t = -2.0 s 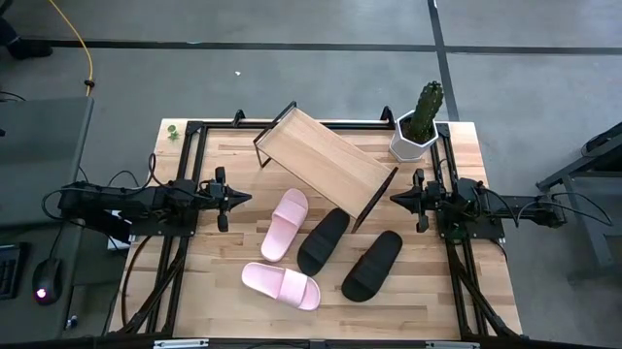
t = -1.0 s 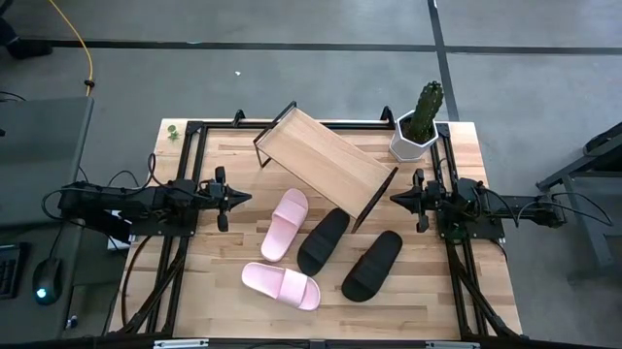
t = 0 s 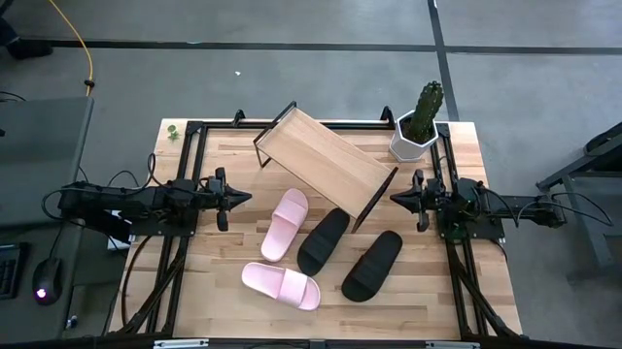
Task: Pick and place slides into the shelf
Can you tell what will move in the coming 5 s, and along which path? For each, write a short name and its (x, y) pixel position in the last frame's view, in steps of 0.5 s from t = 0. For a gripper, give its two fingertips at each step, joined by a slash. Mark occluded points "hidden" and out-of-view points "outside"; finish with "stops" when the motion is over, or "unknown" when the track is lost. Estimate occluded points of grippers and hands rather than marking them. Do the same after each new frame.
robot's left gripper: (252, 197)/(252, 197) (252, 196)/(252, 196) (250, 194)/(250, 194) (244, 187)/(244, 187) (233, 176)/(233, 176) (236, 157)/(236, 157) (229, 143)/(229, 143) (214, 126)/(214, 126) (228, 129)/(228, 129) (227, 140)/(227, 140) (228, 145)/(228, 145)
robot's right gripper: (389, 197)/(389, 197) (390, 197)/(390, 197) (391, 196)/(391, 196) (398, 192)/(398, 192) (413, 182)/(413, 182) (413, 165)/(413, 165) (411, 148)/(411, 148) (413, 129)/(413, 129) (387, 127)/(387, 127) (370, 132)/(370, 132) (360, 155)/(360, 155)

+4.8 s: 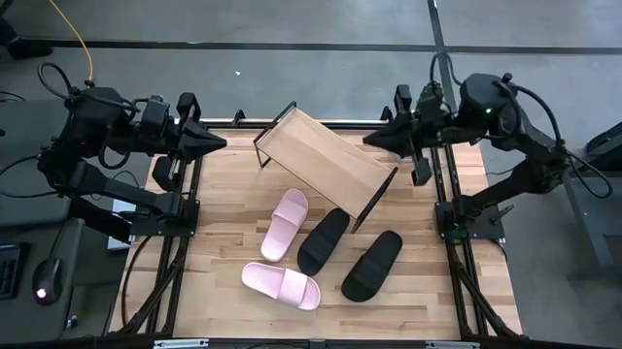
robot's left gripper: (227, 144)/(227, 144) (229, 147)/(229, 147) (228, 147)/(228, 147) (229, 148)/(229, 148) (229, 148)/(229, 148) (229, 151)/(229, 151) (230, 151)/(230, 151) (230, 152)/(230, 152) (230, 155)/(230, 155) stops
robot's right gripper: (364, 144)/(364, 144) (356, 183)/(356, 183) (340, 224)/(340, 224) (341, 242)/(341, 242) (340, 267)/(340, 267) (343, 282)/(343, 282) (362, 288)/(362, 288) (367, 273)/(367, 273) (369, 262)/(369, 262) (372, 243)/(372, 243) (384, 240)/(384, 240)

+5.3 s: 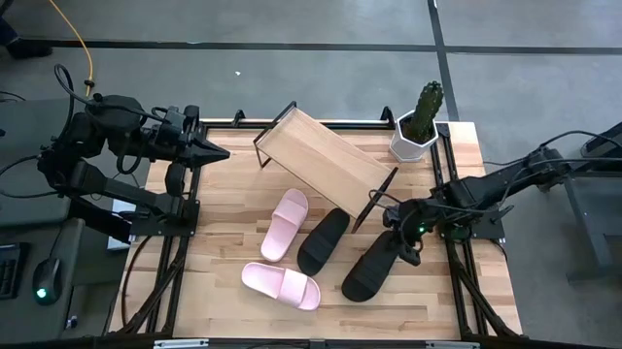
robot's right gripper: (384, 251)/(384, 251) (383, 260)/(383, 260) (381, 264)/(381, 257) (381, 269)/(381, 260) (377, 272)/(377, 263) (375, 272)/(376, 261) (375, 273)/(376, 262) (374, 279)/(375, 268) (369, 290)/(369, 279) (369, 286)/(368, 282) (368, 284)/(368, 284)

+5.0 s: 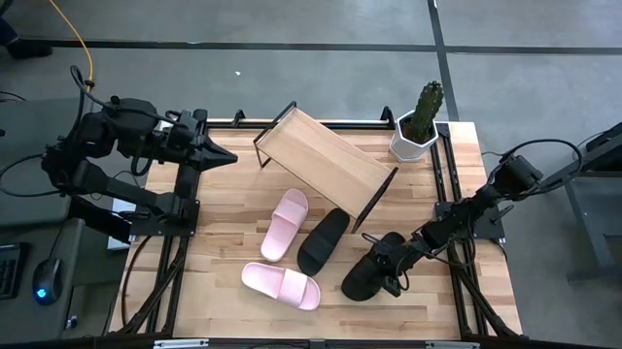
black slide sandal: (373, 267) (373, 269) (378, 253) (382, 237) (383, 218) (376, 194) (369, 182) (365, 180) (361, 178) stops
robot's right gripper: (368, 284)/(368, 284) (368, 285)/(368, 285) (374, 277)/(374, 277) (376, 266)/(376, 266) (378, 235)/(378, 235) (371, 215)/(371, 215) (363, 194)/(363, 194) (355, 189)/(355, 189) (350, 189)/(350, 189) (353, 196)/(353, 196) (353, 196)/(353, 196)

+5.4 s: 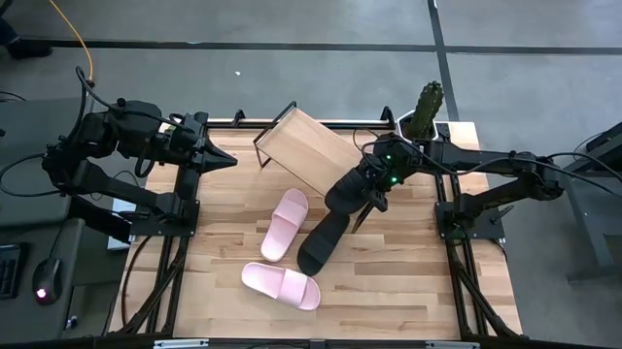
robot's left gripper: (237, 163)/(237, 163) (237, 163)/(237, 163) (237, 164)/(237, 164) (237, 164)/(237, 164) (237, 164)/(237, 164) (237, 164)/(237, 164) (238, 165)/(238, 165) (245, 171)/(245, 171) (250, 172)/(250, 172) (268, 186)/(268, 186) (272, 206)/(272, 206)
robot's right gripper: (354, 196)/(354, 196) (354, 197)/(354, 197) (349, 199)/(349, 199) (349, 199)/(350, 197) (350, 201)/(350, 196) (350, 204)/(351, 195) (354, 201)/(355, 190) (354, 189)/(357, 178) (356, 181)/(359, 169) (356, 191)/(357, 180) (357, 210)/(354, 198)

